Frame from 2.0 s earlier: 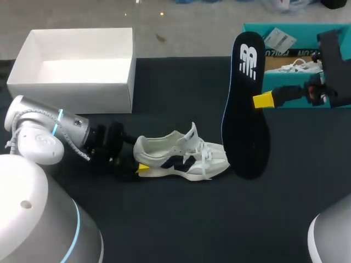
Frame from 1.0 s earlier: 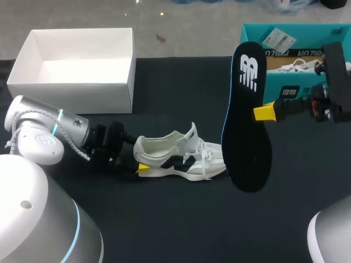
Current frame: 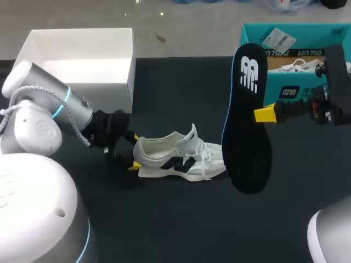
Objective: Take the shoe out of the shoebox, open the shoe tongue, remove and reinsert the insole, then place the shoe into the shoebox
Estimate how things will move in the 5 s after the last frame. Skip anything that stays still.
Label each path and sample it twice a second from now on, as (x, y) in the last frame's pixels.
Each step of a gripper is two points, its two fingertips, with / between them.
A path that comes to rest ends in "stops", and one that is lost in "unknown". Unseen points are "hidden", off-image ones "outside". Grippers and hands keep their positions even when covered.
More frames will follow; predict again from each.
robot's left gripper: (140, 146)/(139, 167) (139, 146)/(138, 167) (137, 143)/(138, 164) (141, 141)/(141, 164) (139, 141)/(137, 163) (142, 139)/(141, 161) (150, 124)/(148, 148) (166, 122)/(163, 144) (176, 132)/(176, 148) (177, 141)/(177, 142) (178, 141)/(177, 143)

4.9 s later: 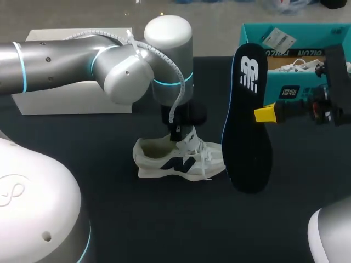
white sneaker with black logo: (180, 157) (172, 150) (173, 147) (167, 147) (173, 153) (178, 160) (182, 165) (185, 168) stops
black and blue insole: (248, 121) (248, 121) (248, 121) (248, 121) (248, 121) (248, 121) (248, 121) (248, 121) (248, 121) (255, 118) (256, 101)
robot's left gripper: (177, 141)/(177, 143) (168, 134)/(168, 135) (173, 132)/(171, 133) (173, 133)/(172, 133) (185, 140)/(183, 140) (189, 149)/(187, 149) (195, 157)/(193, 157) (202, 158)/(198, 158) (216, 135)/(191, 137) (208, 108)/(184, 116) (205, 98)/(185, 107)
robot's right gripper: (256, 117)/(256, 116) (256, 117)/(256, 116) (256, 117)/(256, 117) (256, 117)/(256, 117) (256, 117)/(256, 117) (256, 117)/(256, 117) (256, 117)/(256, 117) (256, 117)/(256, 117) (256, 117)/(256, 117) (263, 113)/(263, 113) (265, 84)/(265, 85)

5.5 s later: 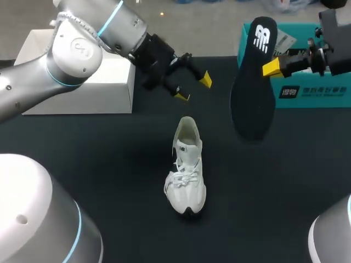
black and blue insole: (255, 81) (250, 70) (235, 64) (222, 60) (215, 59) (206, 58) (197, 63) (194, 62) (193, 58) stops
robot's left gripper: (209, 86)/(189, 98) (207, 55)/(196, 74) (207, 53)/(202, 70) (212, 57)/(210, 67) (214, 61)/(213, 62) (204, 58)/(204, 59) (194, 62)/(194, 64) (191, 63)/(192, 64) (190, 59)/(190, 60) stops
robot's right gripper: (264, 73)/(264, 73) (261, 62)/(261, 62) (246, 53)/(246, 54) (227, 48)/(227, 48) (223, 43)/(223, 46) (240, 38)/(243, 58) (255, 56)/(259, 78) stops

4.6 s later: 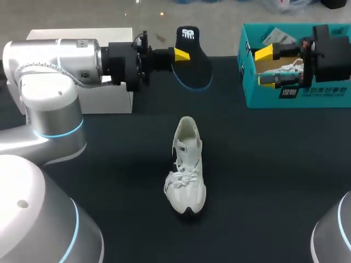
black and blue insole: (191, 59) (191, 58) (189, 58) (187, 61) (185, 63) (186, 69) (192, 79) (201, 86) (204, 89) (208, 91) (210, 92)
robot's left gripper: (189, 58)/(189, 60) (188, 57)/(188, 60) (186, 59)/(187, 62) (183, 62)/(183, 64) (182, 61)/(183, 62) (181, 61)/(181, 60) (189, 67)/(188, 66) (200, 74)/(200, 72) (208, 72)/(208, 70) (211, 78)/(211, 76) (207, 80)/(207, 79)
robot's right gripper: (255, 59)/(259, 80) (255, 59)/(259, 80) (255, 59)/(259, 80) (255, 59)/(259, 80) (255, 59)/(259, 80) (255, 59)/(259, 80) (255, 59)/(259, 79) (243, 57)/(260, 72) (238, 54)/(262, 68) (199, 61)/(232, 73) (195, 59)/(232, 62)

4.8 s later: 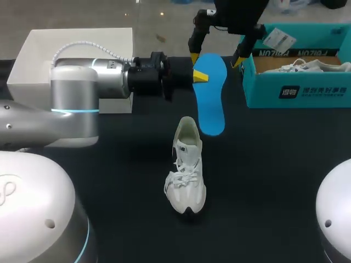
black and blue insole: (210, 93) (210, 92) (209, 92) (207, 93) (205, 93) (204, 93) (202, 92) (200, 91) (199, 90) (198, 87) (197, 81)
robot's left gripper: (208, 81)/(208, 79) (208, 80)/(208, 78) (207, 80)/(207, 78) (206, 80)/(206, 78) (202, 80)/(202, 78) (201, 80)/(201, 78) (198, 79)/(198, 78) (197, 79)/(196, 78) (195, 78)/(195, 76) (195, 76)/(195, 74) (194, 72)/(194, 70)
robot's right gripper: (194, 62)/(230, 66) (192, 61)/(229, 64) (189, 61)/(226, 64) (190, 62)/(227, 64) (196, 63)/(231, 70) (209, 63)/(240, 75) (223, 63)/(248, 79) (226, 63)/(243, 83) (234, 68)/(239, 93) (238, 69)/(239, 94) (239, 72)/(240, 96)

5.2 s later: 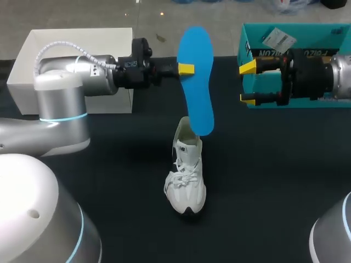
black and blue insole: (197, 79) (199, 59) (201, 44) (202, 40) (201, 51) (203, 53) (208, 49) (208, 52) (207, 55) (209, 58) (214, 58)
robot's left gripper: (194, 71)/(194, 70) (198, 56)/(197, 56) (197, 51)/(197, 52) (199, 42)/(199, 44) (199, 51)/(198, 53) (200, 52)/(200, 54) (206, 52)/(205, 53) (206, 58)/(206, 59) (205, 57)/(205, 59) (205, 59)/(205, 61) (212, 58)/(212, 60)
robot's right gripper: (239, 73)/(240, 97) (239, 72)/(240, 96) (239, 72)/(240, 96) (239, 72)/(240, 96) (239, 72)/(240, 96) (244, 58)/(245, 84) (233, 59)/(232, 82) (231, 56)/(230, 78) (232, 57)/(231, 77) (227, 58)/(227, 74) (220, 63)/(219, 74)

